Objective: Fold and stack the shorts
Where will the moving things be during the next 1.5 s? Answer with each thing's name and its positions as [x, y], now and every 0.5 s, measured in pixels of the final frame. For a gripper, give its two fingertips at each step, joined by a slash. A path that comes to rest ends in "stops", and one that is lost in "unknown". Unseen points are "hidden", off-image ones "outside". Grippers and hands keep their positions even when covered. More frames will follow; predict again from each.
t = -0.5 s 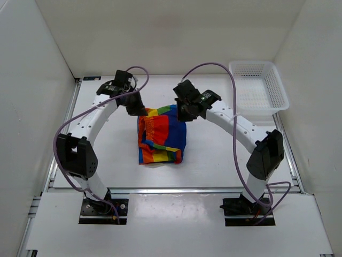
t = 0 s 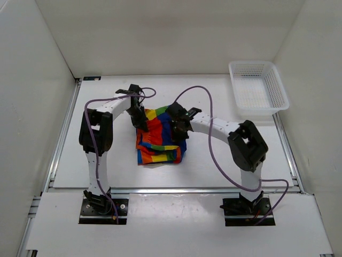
robot's right gripper: [174, 143]/[174, 143] [176, 138]/[176, 138] [174, 156]/[174, 156] [172, 140]/[184, 138]

